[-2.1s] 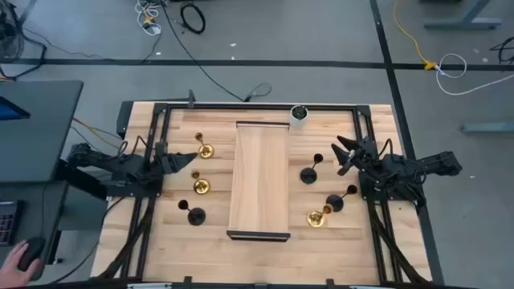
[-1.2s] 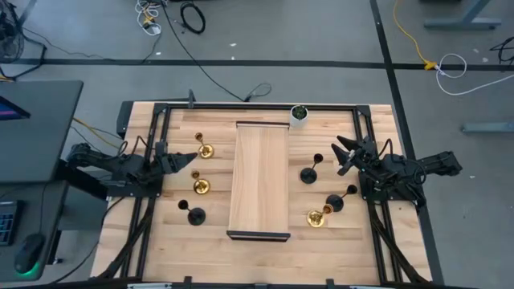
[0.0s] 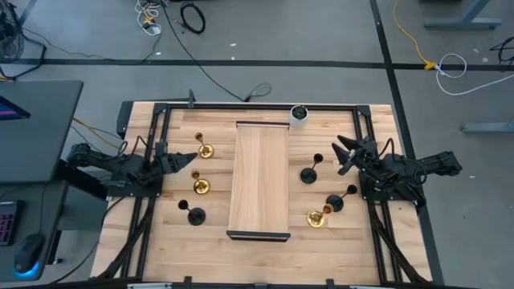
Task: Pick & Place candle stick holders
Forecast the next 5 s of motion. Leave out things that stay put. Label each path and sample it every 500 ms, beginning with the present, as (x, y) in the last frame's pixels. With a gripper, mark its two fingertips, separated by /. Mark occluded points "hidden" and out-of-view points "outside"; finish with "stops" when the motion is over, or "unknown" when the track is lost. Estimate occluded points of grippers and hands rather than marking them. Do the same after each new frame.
robot's right gripper: (331, 143)/(337, 136) (330, 145)/(336, 138) (323, 163)/(326, 153) (322, 162)/(325, 152) (317, 164)/(320, 155) (313, 168)/(315, 159) (308, 170)/(312, 161) (307, 171)/(310, 162) (307, 170)/(311, 161) (308, 168)/(310, 163) (310, 163)/(310, 163)

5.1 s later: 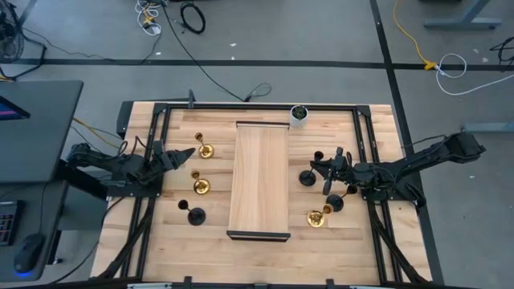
black candlestick holder: (312, 169) (308, 159) (306, 135) (288, 122) (269, 120) (265, 123) stops
robot's left gripper: (196, 149)/(195, 149) (195, 147)/(194, 148) (194, 151)/(192, 161) stops
robot's right gripper: (310, 163)/(310, 163) (305, 153)/(306, 153) (311, 122)/(311, 122) (281, 114)/(281, 114) (264, 114)/(264, 114) (262, 116)/(262, 116) (262, 114)/(262, 114) (261, 115)/(261, 115) (261, 116)/(261, 116) (257, 118)/(257, 118) (257, 122)/(259, 118)

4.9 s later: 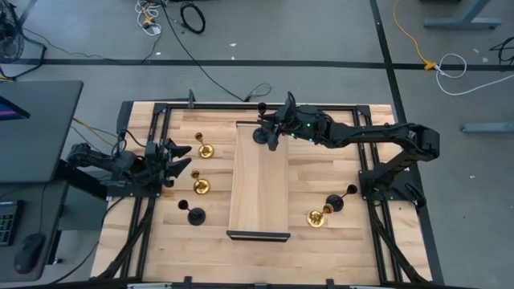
robot's right gripper: (257, 121)/(259, 117) (256, 126)/(261, 116) (267, 128)/(274, 113) (297, 164)/(296, 147) (322, 175)/(321, 159) (338, 180)/(336, 165) (349, 191)/(343, 177) (353, 194)/(347, 180) (352, 193)/(348, 180) (348, 204)/(343, 192) (340, 204)/(337, 193)

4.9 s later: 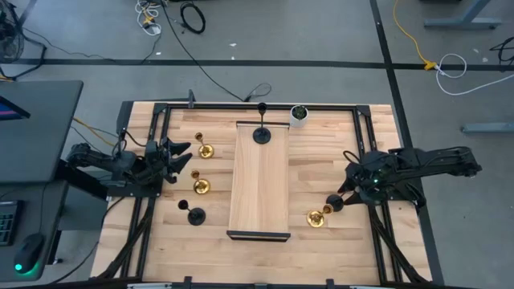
black candlestick holder: (341, 198) (341, 198) (341, 206) (332, 199) (326, 180) (315, 154) (303, 142) (290, 132) (283, 126) stops
robot's right gripper: (342, 204)/(339, 193) (338, 204)/(335, 195) (335, 197)/(335, 196) (328, 189)/(328, 189) (326, 171)/(326, 171) (315, 146)/(315, 146) (292, 124)/(292, 124) (277, 122)/(277, 122) stops

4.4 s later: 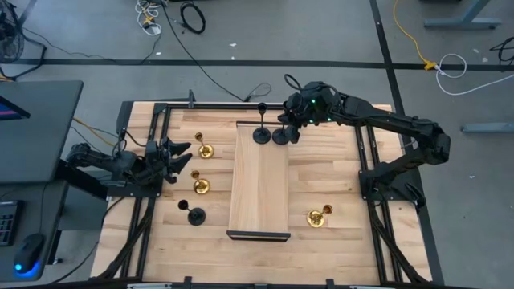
robot's left gripper: (192, 144)/(193, 154) (192, 144)/(193, 154) (192, 144)/(193, 154) (192, 144)/(193, 154) (192, 144)/(193, 154) (192, 144)/(193, 155) (184, 134)/(190, 144) (182, 134)/(191, 142) (184, 134)/(193, 142) (186, 134)/(195, 141) (195, 135)/(203, 144)
robot's right gripper: (278, 119)/(279, 119) (276, 119)/(276, 119) (276, 121)/(277, 120) (277, 124)/(278, 121) (289, 126)/(291, 119) (305, 151)/(306, 144) (307, 159)/(306, 151) (307, 158)/(306, 150) (306, 159)/(305, 151) (305, 163)/(305, 155) (305, 163)/(305, 155)

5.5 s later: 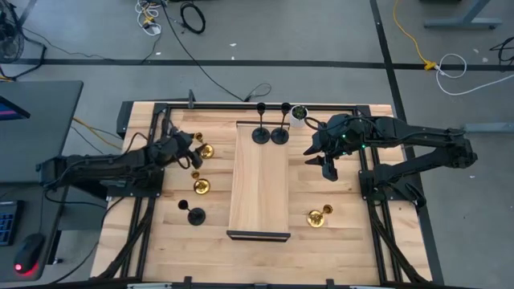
gold candlestick holder: (204, 147) (204, 146) (203, 146) (204, 140) (209, 136) (214, 154) (226, 174) (239, 193) (253, 211) (259, 216) (261, 219)
robot's left gripper: (200, 134)/(207, 143) (203, 137)/(208, 143) (206, 140)/(206, 141) (207, 136)/(207, 136) (209, 124)/(209, 125) (215, 147)/(215, 148) (228, 180)/(228, 180) (248, 209)/(248, 209) (259, 216)/(259, 216) (264, 212)/(264, 212) (266, 215)/(266, 215)

